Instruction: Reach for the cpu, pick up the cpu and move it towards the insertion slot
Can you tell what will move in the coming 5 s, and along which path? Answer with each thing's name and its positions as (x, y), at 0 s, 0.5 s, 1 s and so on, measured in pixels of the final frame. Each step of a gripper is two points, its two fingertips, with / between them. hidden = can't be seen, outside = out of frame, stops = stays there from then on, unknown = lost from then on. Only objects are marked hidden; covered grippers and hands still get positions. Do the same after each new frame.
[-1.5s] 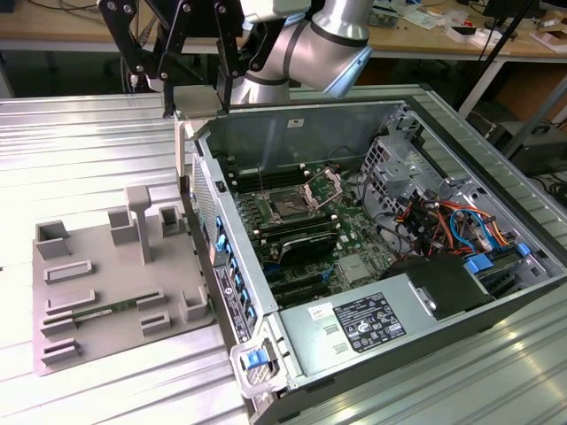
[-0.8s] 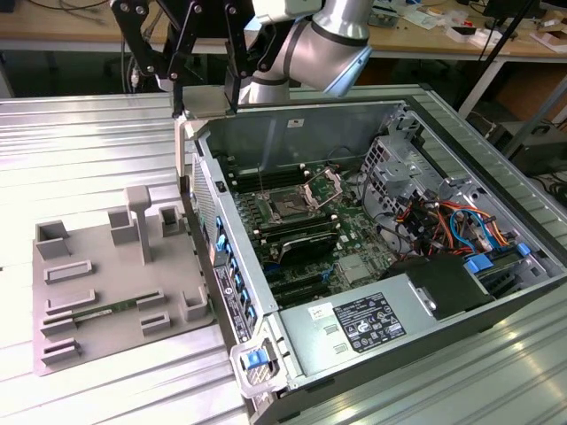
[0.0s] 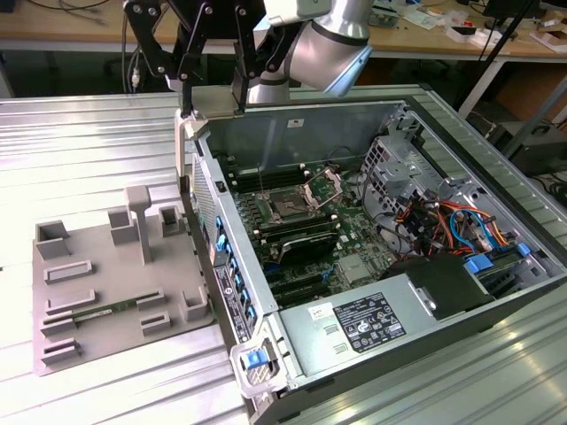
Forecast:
square silver CPU: (214, 103) (219, 103) (223, 104) (227, 104) (231, 104) (235, 106) (237, 107) (240, 107) (244, 108) (248, 110) (250, 110)
black two-finger gripper: (186, 116)/(240, 112) (191, 117)/(244, 112) (195, 117)/(249, 113) (200, 118)/(253, 113) (205, 118)/(257, 114) (208, 120)/(260, 115) (211, 121)/(262, 115) (214, 122)/(265, 116) (218, 123)/(269, 117) (221, 124)/(272, 119) (224, 124)/(274, 119)

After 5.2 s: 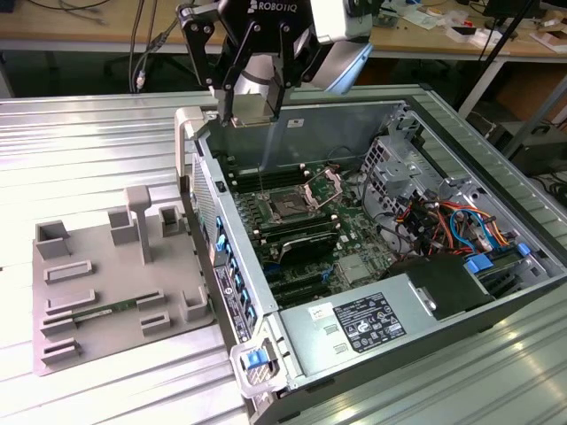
square silver CPU: (251, 110) (254, 111) (257, 112) (260, 112) (263, 113) (266, 114) (270, 115) (275, 115) (284, 116) (288, 117) (292, 118)
black two-finger gripper: (225, 124)/(275, 120) (228, 125)/(277, 120) (231, 125)/(280, 121) (234, 125)/(283, 121) (237, 126)/(286, 121) (241, 126)/(289, 122) (246, 127)/(294, 122) (251, 128)/(298, 123) (260, 128)/(305, 124) (264, 129)/(310, 124) (268, 129)/(313, 125)

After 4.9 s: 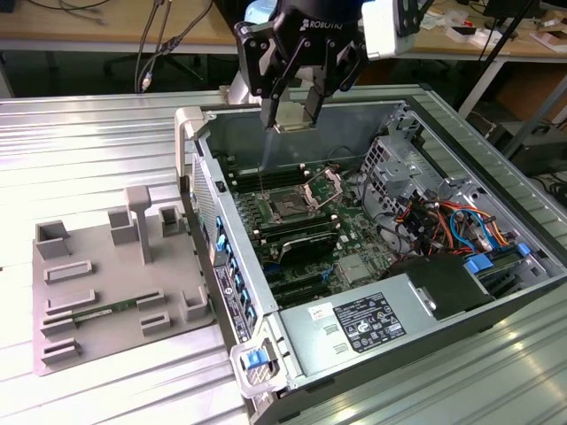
square silver CPU: (291, 118) (294, 118) (297, 119) (300, 119) (303, 121) (305, 122) (307, 124) (309, 125) (311, 126) stops
black two-finger gripper: (268, 129)/(313, 125) (271, 130)/(316, 126) (274, 131)/(318, 126) (278, 132)/(321, 127) (281, 133)/(324, 128) (283, 134)/(326, 130) (286, 135)/(328, 131) (288, 136)/(330, 132) (290, 137)/(331, 133) stops

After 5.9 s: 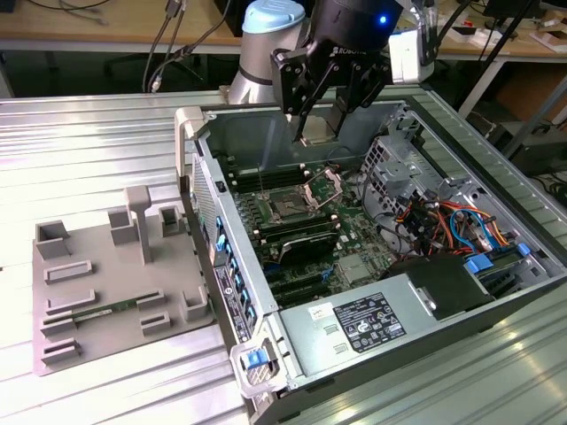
square silver CPU: (316, 130) (317, 132) (319, 133) (319, 135) (320, 136) (320, 137) (321, 138) (321, 140) stops
black two-finger gripper: (296, 142)/(336, 137) (297, 143)/(337, 138) (298, 144)/(337, 140) (299, 145)/(338, 141) (299, 147)/(338, 142) (300, 148)/(339, 143) (300, 149)/(339, 145) (301, 150)/(339, 146) stops

